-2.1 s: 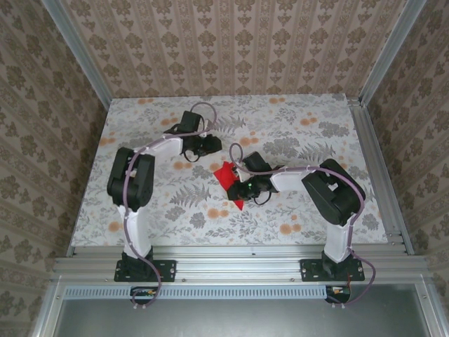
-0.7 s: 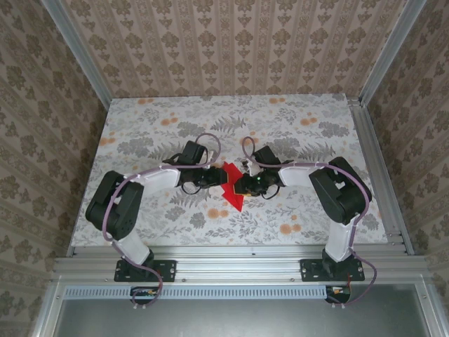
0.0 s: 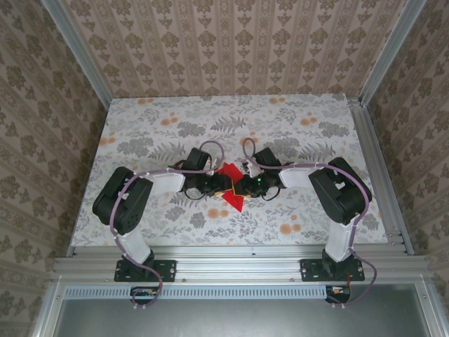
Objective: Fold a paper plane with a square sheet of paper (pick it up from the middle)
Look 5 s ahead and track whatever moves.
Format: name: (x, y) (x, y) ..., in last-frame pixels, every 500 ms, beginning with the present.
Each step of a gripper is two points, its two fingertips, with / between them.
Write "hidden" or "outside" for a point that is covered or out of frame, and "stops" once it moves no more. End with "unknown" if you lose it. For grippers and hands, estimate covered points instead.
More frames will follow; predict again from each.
red folded paper: (232, 183) (232, 183) (231, 183) (230, 183) (230, 181) (232, 175) (231, 170) (231, 169) (231, 169) stops
robot's left gripper: (225, 190)/(232, 187) (231, 186)/(233, 185) (229, 185)/(229, 185) (226, 186)/(226, 186) (229, 184)/(229, 184) (231, 178)/(231, 178) (231, 171)/(231, 171) (232, 170)/(232, 170) (231, 169)/(231, 169) stops
robot's right gripper: (233, 194)/(238, 195) (234, 193)/(238, 195) (232, 192)/(236, 194) (230, 194)/(235, 196) (229, 192)/(235, 195) (228, 189)/(233, 193) (228, 181)/(233, 186) (230, 178)/(233, 183) (232, 175)/(234, 179) (232, 175)/(233, 177) (232, 175)/(232, 176)

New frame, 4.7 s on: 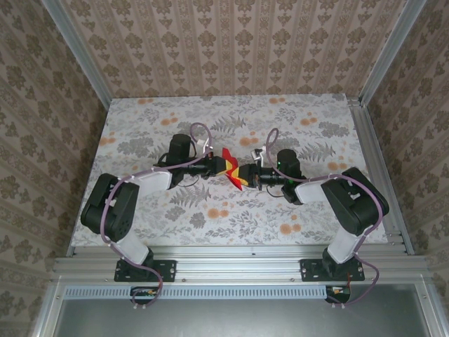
red folded paper: (232, 168) (234, 164) (229, 164) (226, 162) (225, 161) (227, 161) (227, 161) (224, 159) (220, 164) (216, 172) (223, 180)
robot's left gripper: (231, 167)/(231, 167) (224, 167)/(228, 163) (215, 176)/(225, 170) (224, 179)/(233, 170) (226, 174)/(233, 163) (230, 169)/(233, 164) (230, 166)/(230, 165) (227, 166)/(227, 166) (213, 160)/(213, 160) (194, 171)/(195, 171) (222, 187)/(224, 188)
robot's right gripper: (232, 174)/(233, 176) (232, 175)/(232, 176) (231, 174)/(231, 174) (230, 174)/(230, 175) (229, 174)/(229, 174) (228, 174)/(228, 175) (228, 174)/(229, 175) (229, 174)/(230, 177) (240, 176)/(244, 179) (258, 171)/(262, 175) (275, 164)/(279, 169)

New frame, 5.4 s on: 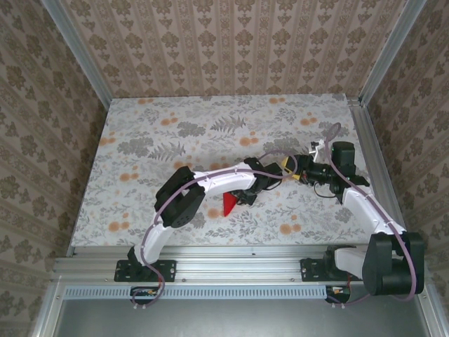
red folded paper: (232, 187) (241, 194) (241, 194) (240, 194) (242, 194) (245, 195) (246, 194) (248, 194) (250, 194) (251, 195) (252, 197)
robot's left gripper: (232, 192)/(238, 196) (239, 197)/(250, 201) (224, 192)/(236, 194) (203, 192)/(213, 190) (203, 192)/(213, 190) (207, 196)/(217, 193) (221, 200)/(231, 197) (232, 197)/(239, 194) (239, 192)/(241, 192) (238, 195)/(238, 195) (239, 196)/(240, 196)
robot's right gripper: (281, 164)/(285, 169) (281, 171)/(284, 176) (263, 186)/(266, 189) (234, 199)/(236, 200) (236, 204)/(237, 205) (242, 210)/(242, 210) (244, 209)/(244, 209) (244, 209)/(244, 209) (245, 208)/(246, 208) (249, 208)/(249, 208) (251, 209)/(251, 210)

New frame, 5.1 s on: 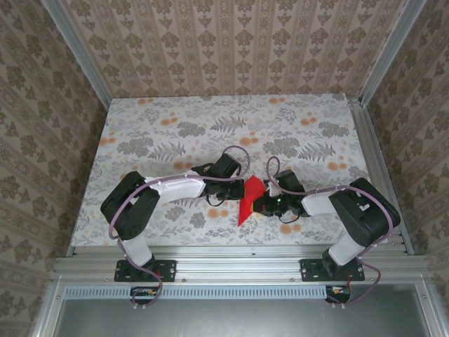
robot's left gripper: (241, 195)/(242, 195) (245, 196)/(247, 196) (250, 197)/(251, 197) (251, 198)/(254, 198) (243, 199)/(250, 199) (240, 206)/(244, 206) (241, 209)/(241, 209) (244, 209)/(244, 209) (250, 208)/(250, 208) stops
robot's right gripper: (251, 209)/(251, 210) (251, 210)/(251, 210) (251, 210)/(251, 210) (251, 210)/(251, 210) (251, 210)/(251, 210) (251, 210)/(251, 210) (251, 210)/(251, 210) (251, 210)/(251, 210) (252, 210)/(252, 210) (254, 209)/(254, 210) (260, 210)/(261, 210)

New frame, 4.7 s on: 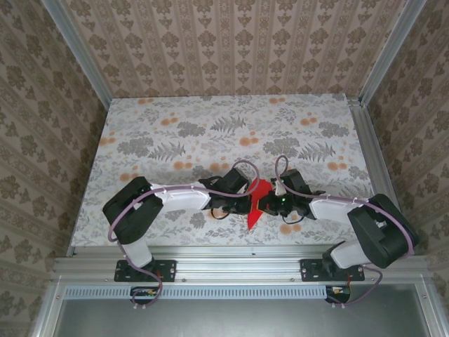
robot's left gripper: (248, 209)/(248, 209) (248, 209)/(248, 209) (249, 208)/(249, 208) (254, 209)/(254, 209) (254, 210)/(254, 210) (255, 212)/(255, 212) (256, 212)/(256, 212) stops

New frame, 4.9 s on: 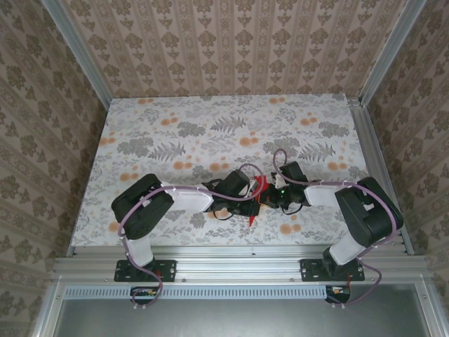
robot's left gripper: (255, 211)/(258, 212) (252, 207)/(256, 207) (253, 213)/(255, 214) (252, 217)/(254, 217) (253, 218)/(255, 219) (252, 212)/(254, 213) (250, 217)/(252, 217) (252, 218)/(254, 219) (251, 219)/(253, 219) (248, 220)/(250, 220) (245, 221)/(247, 222)

